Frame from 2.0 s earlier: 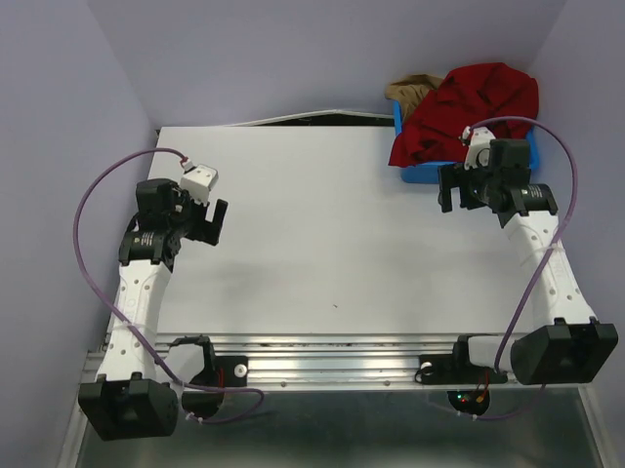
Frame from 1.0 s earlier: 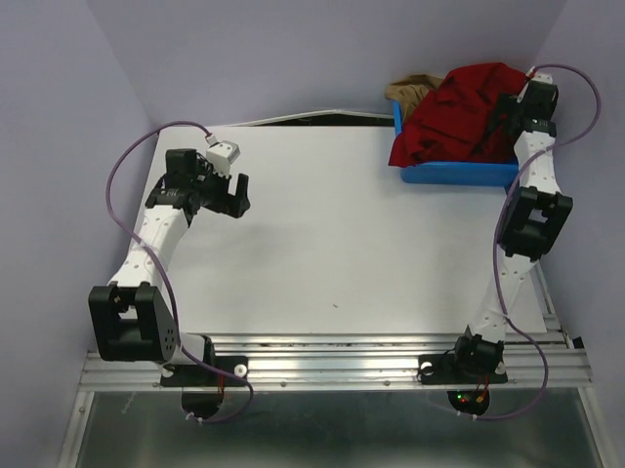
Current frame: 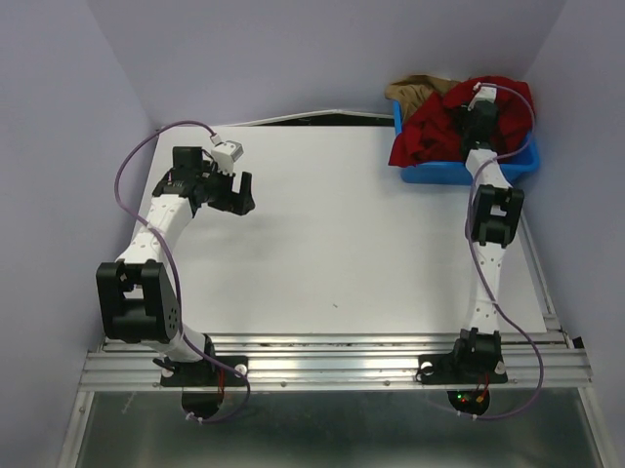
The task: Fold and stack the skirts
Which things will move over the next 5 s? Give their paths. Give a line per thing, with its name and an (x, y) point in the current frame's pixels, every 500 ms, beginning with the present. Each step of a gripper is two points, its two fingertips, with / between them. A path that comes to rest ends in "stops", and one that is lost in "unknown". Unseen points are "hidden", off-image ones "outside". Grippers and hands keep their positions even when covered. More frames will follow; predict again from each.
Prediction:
red pleated skirt: (463, 123) (442, 108) (422, 93) (395, 111) (359, 179) (340, 223) (347, 233) (346, 233) (344, 234) (342, 235) (324, 235)
robot's left gripper: (229, 196)/(254, 205) (224, 188)/(251, 196) (209, 180)/(239, 186) (188, 177)/(219, 179) (193, 182)/(223, 190) (200, 197)/(226, 207) (229, 215)/(249, 224) (244, 175)/(259, 188) (279, 188)/(289, 199) (283, 202)/(283, 202) (258, 213)/(258, 213)
robot's right gripper: (468, 119)/(476, 120) (505, 51)/(505, 51) outside outside (345, 103)/(345, 103) (326, 172)/(326, 172) (354, 183)/(371, 189) (363, 216)/(381, 207) (375, 238)/(387, 228) (385, 224)/(397, 212) (356, 258)/(358, 237)

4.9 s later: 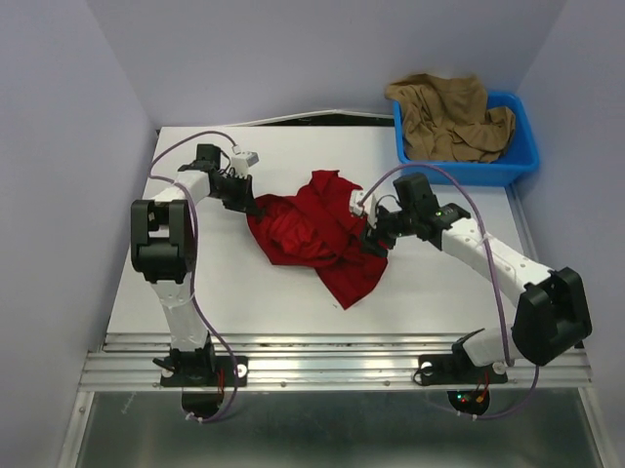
red pleated skirt: (324, 235) (324, 235) (324, 235) (324, 235) (324, 235) (309, 193) (299, 172) (305, 207) (307, 214) stops
robot's left gripper: (259, 212)/(259, 212) (259, 213)/(259, 213) (259, 216)/(259, 216) (259, 216)/(259, 216) (259, 218)/(259, 218) (232, 161)/(232, 161) (208, 152)/(208, 152) (247, 221)/(249, 223) (217, 199)/(232, 213) (252, 215)/(257, 234) (264, 222)/(264, 222)
robot's right gripper: (358, 250)/(362, 230) (336, 264)/(334, 248) (333, 265)/(330, 244) (339, 268)/(334, 245) (336, 255)/(336, 255) (356, 168)/(356, 168) (365, 137)/(365, 137) (366, 217)/(366, 217) (369, 219)/(369, 219) (373, 226)/(373, 226) (375, 226)/(375, 226)

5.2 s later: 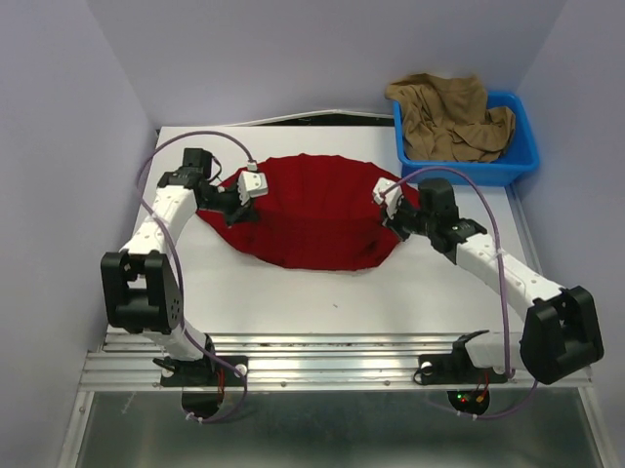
red pleated skirt: (310, 212) (289, 168) (292, 202) (282, 166) (272, 102) (285, 214) (288, 244) (287, 236) (283, 213) (286, 220) (289, 227)
robot's left gripper: (258, 216)/(258, 216) (212, 126)/(213, 126) (209, 149)/(210, 150) (210, 98)/(211, 98) (211, 128)/(213, 128) (206, 205)/(229, 235) (180, 217)/(201, 216) (205, 226)/(205, 226) (218, 156)/(218, 156) (144, 177)/(164, 178) (216, 205)/(227, 209)
robot's right gripper: (379, 220)/(379, 220) (377, 124)/(377, 124) (378, 115)/(378, 115) (349, 80)/(349, 80) (349, 102)/(349, 102) (355, 240)/(357, 210) (338, 215)/(344, 203) (354, 229)/(360, 219) (352, 245)/(356, 239) (343, 242)/(347, 234) (353, 263)/(355, 256)

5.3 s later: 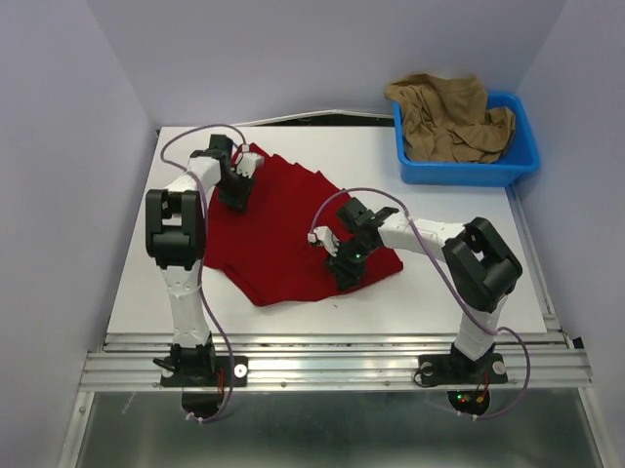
red pleated skirt: (291, 232) (288, 227) (287, 226) (294, 227) (306, 230) (308, 230) (301, 228) (294, 226) stops
robot's left gripper: (241, 208)/(246, 211) (230, 177)/(245, 180) (220, 236)/(230, 234) (252, 201)/(262, 200) (240, 201)/(252, 201) (245, 209)/(256, 209) (254, 210)/(254, 210) (234, 209)/(234, 209) (200, 200)/(220, 207) (205, 236)/(216, 255) (217, 199)/(228, 214)
robot's right gripper: (339, 290)/(341, 282) (334, 203)/(341, 197) (328, 226)/(334, 222) (347, 258)/(352, 254) (344, 255)/(353, 250) (344, 251)/(355, 244) (346, 247)/(358, 239) (349, 235)/(364, 224) (336, 249)/(346, 235) (328, 327)/(331, 303) (324, 311)/(329, 288)

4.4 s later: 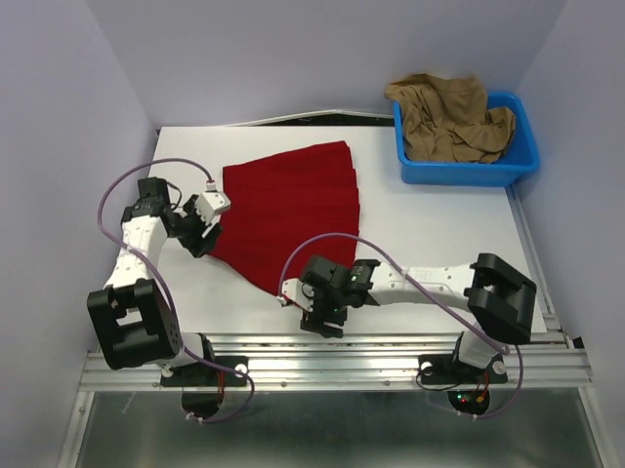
red pleated skirt: (290, 225) (290, 226) (290, 229) (292, 254) (297, 278) (296, 280) (296, 282) (295, 284) (294, 285) (304, 258) (307, 233)
robot's left gripper: (203, 229)/(216, 247) (213, 207)/(223, 223) (242, 213)/(252, 224) (243, 244)/(249, 256) (238, 162)/(249, 176) (252, 182)/(262, 191) (257, 192)/(264, 201) (257, 202)/(262, 209) (252, 205)/(257, 212) (254, 196)/(254, 196) (245, 163)/(245, 163)
robot's right gripper: (325, 332)/(327, 307) (326, 320)/(330, 296) (320, 243)/(329, 230) (325, 290)/(328, 278) (347, 165)/(361, 151) (351, 200)/(365, 189) (353, 212)/(360, 206) (353, 215)/(354, 214) (353, 215)/(353, 215) (351, 186)/(351, 186) (354, 151)/(354, 151)

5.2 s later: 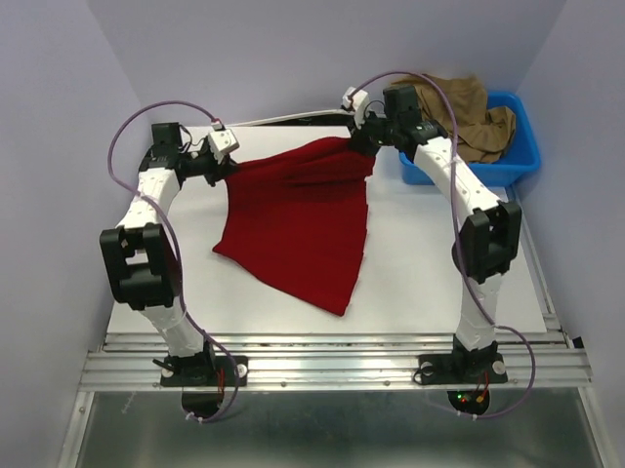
red pleated skirt: (300, 223) (291, 250) (292, 246) (291, 221) (288, 232) (284, 231) (283, 232) (279, 232) (279, 215) stops
robot's left gripper: (237, 167)/(237, 168) (222, 239)/(222, 241) (225, 250)/(225, 252) (222, 204)/(223, 205) (226, 254)/(226, 256) (215, 238)/(219, 254) (216, 226)/(222, 240) (221, 269)/(222, 271) (254, 271)/(254, 275) (279, 230)/(287, 252) (235, 254)/(240, 285)
robot's right gripper: (352, 146)/(352, 146) (335, 262)/(335, 262) (334, 253)/(334, 253) (337, 201)/(337, 201) (337, 259)/(337, 259) (334, 267)/(341, 250) (336, 261)/(340, 249) (341, 275)/(341, 274) (350, 202)/(356, 195) (320, 184)/(331, 174) (285, 260)/(293, 252)

